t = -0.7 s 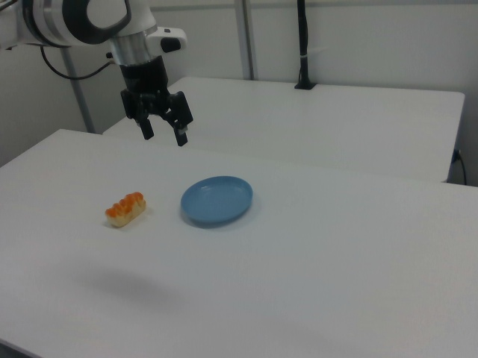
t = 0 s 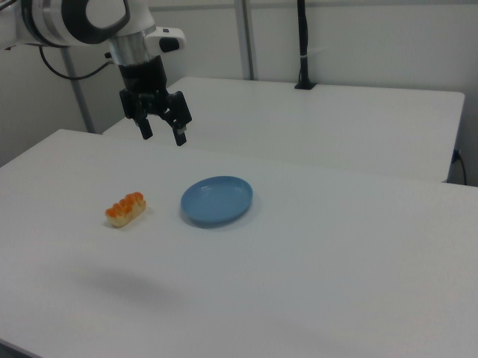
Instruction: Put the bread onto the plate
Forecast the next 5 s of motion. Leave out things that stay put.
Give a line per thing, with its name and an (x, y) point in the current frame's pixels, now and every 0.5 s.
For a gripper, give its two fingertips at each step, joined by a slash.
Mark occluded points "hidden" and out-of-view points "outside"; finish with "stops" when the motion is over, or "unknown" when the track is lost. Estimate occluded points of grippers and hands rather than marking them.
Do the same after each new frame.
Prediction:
orange-topped bread: (125, 210) (125, 210) (125, 210) (125, 210) (125, 210) (125, 210) (125, 210) (125, 210) (146, 202) (173, 193) (200, 184)
gripper: (181, 143)/(151, 138) (181, 144)/(150, 140) (180, 150)/(149, 146) (180, 152)/(149, 149) (175, 155)/(141, 154) (148, 180)/(122, 175) (139, 195)/(117, 186) (135, 204)/(115, 196) (138, 208)/(124, 204) (160, 197)/(149, 193) (210, 180)/(198, 177)

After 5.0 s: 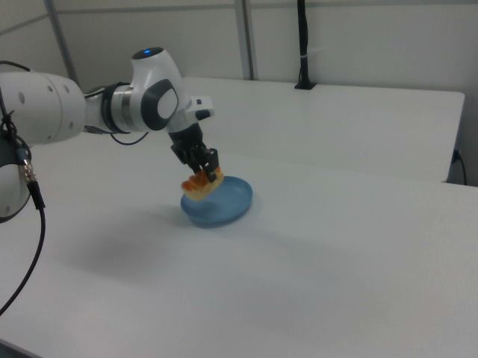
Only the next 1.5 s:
orange-topped bread: (202, 183) (210, 193) (215, 199) (215, 199)
gripper: (213, 180)/(201, 177) (226, 195)/(213, 190) (231, 189)/(208, 181) (222, 153)/(200, 142)

